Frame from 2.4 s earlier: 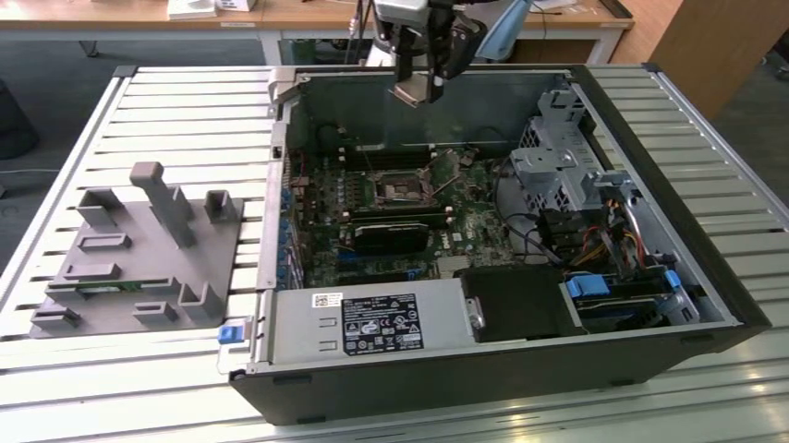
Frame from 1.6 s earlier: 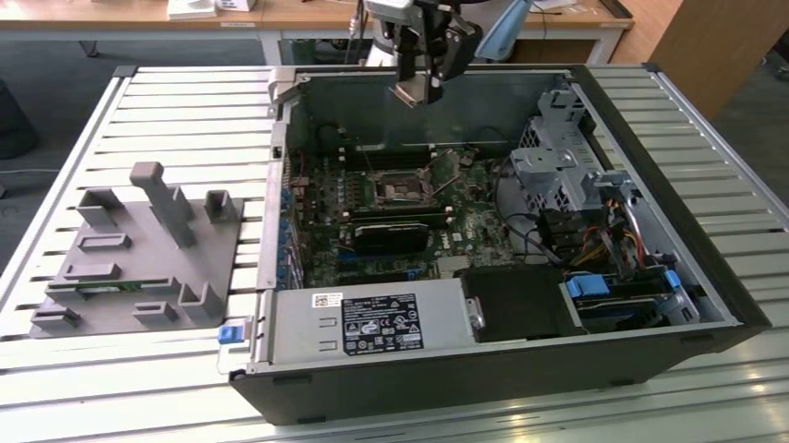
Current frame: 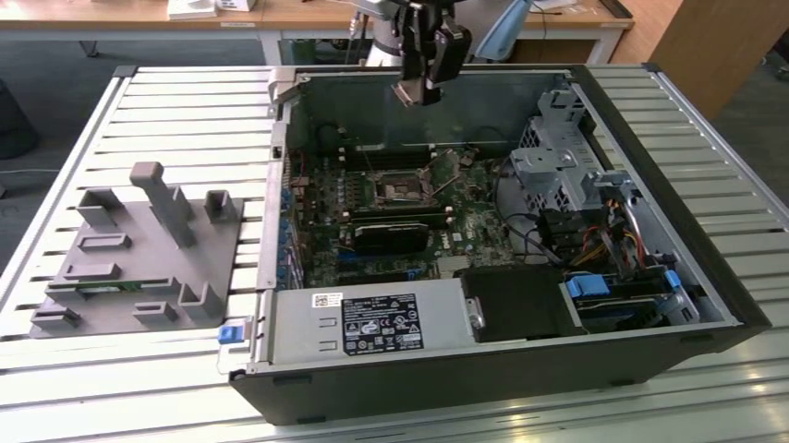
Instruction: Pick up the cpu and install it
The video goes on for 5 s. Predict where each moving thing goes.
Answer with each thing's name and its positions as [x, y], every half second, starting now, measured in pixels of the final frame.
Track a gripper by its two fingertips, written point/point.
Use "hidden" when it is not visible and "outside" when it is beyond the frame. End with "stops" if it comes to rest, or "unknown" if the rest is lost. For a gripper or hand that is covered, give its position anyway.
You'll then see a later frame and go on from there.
square silver CPU: [415, 91] [416, 92] [417, 92] [418, 93] [417, 95] [417, 97] [416, 101] [415, 104] stops
gripper: [427, 112]/[411, 91] [426, 113]/[413, 91] [425, 114]/[414, 91] [424, 114]/[416, 92] [423, 115]/[415, 92] [421, 118]/[413, 95] [419, 122]/[413, 100] [419, 126]/[413, 103] stops

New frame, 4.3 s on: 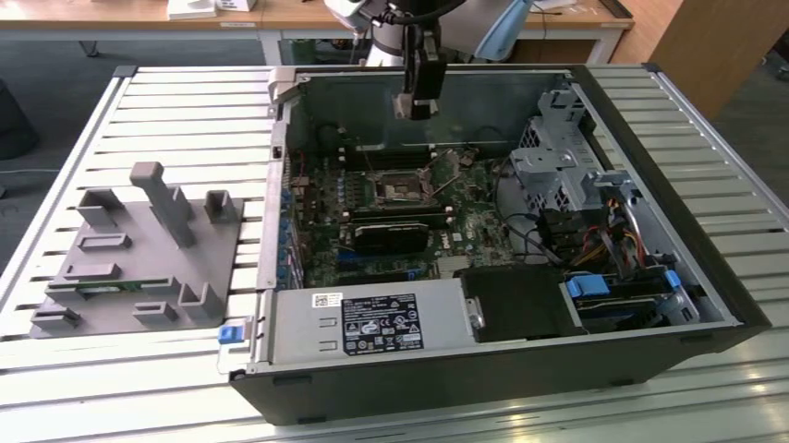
square silver CPU: [414, 106] [414, 107] [414, 109] [414, 110] [414, 111] [414, 113] [413, 116] [413, 118] [413, 121] [412, 125] [411, 128]
gripper: [418, 128]/[413, 105] [418, 129]/[412, 106] [418, 130]/[412, 107] [418, 130]/[412, 108] [418, 132]/[412, 110] [417, 135]/[412, 112] [417, 137]/[412, 114] [417, 139]/[411, 116] [417, 141]/[411, 118] [416, 145]/[411, 122] [415, 149]/[410, 126]

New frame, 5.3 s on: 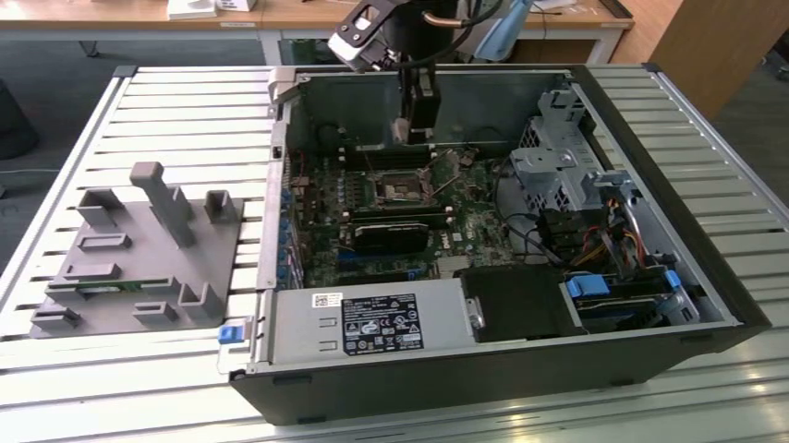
square silver CPU: [411, 130] [409, 134] [408, 138] [407, 141] [407, 143] [406, 145] [406, 147] [405, 149] [405, 151] stops
gripper: [415, 151]/[409, 129] [414, 157]/[408, 134] [414, 158]/[408, 136] [413, 161]/[408, 139] [413, 162]/[408, 140] [413, 164]/[408, 142] [412, 165]/[407, 143] [412, 168]/[406, 146] [412, 171]/[406, 149] stops

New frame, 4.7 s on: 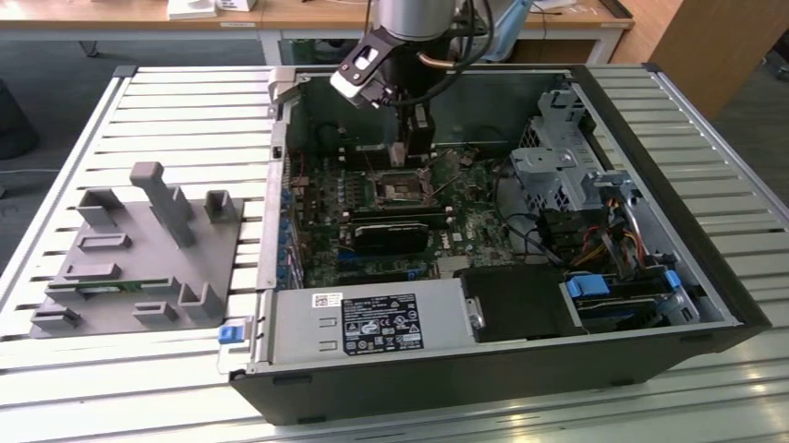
square silver CPU: [404, 154] [404, 156] [404, 157] [404, 159] [404, 161] [403, 165] [403, 169] [402, 172] [402, 175] stops
gripper: [411, 174]/[406, 151] [411, 175]/[406, 153] [411, 177]/[406, 155] [410, 178]/[405, 156] [410, 181]/[405, 160] [409, 186]/[404, 164] [408, 190]/[403, 168] [408, 192]/[403, 171] [407, 195]/[402, 173] stops

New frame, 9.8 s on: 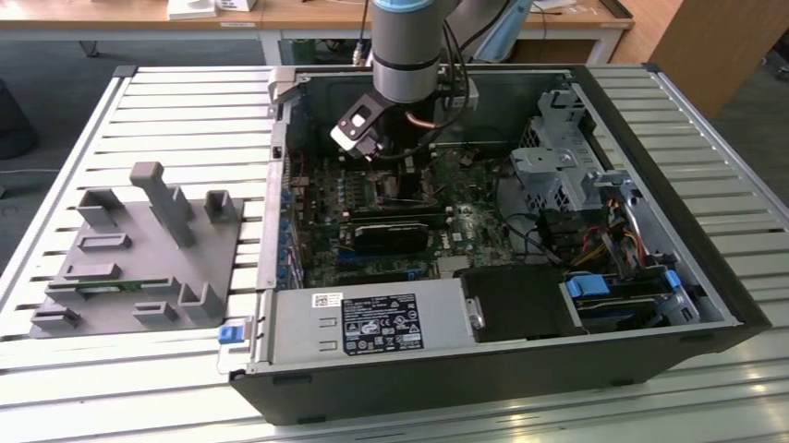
gripper: [403, 206]/[399, 185] [403, 207]/[399, 183] [404, 205]/[399, 180] [404, 201]/[400, 180] [403, 196]/[401, 184] [402, 191]/[401, 187] [402, 187]/[402, 187] stops

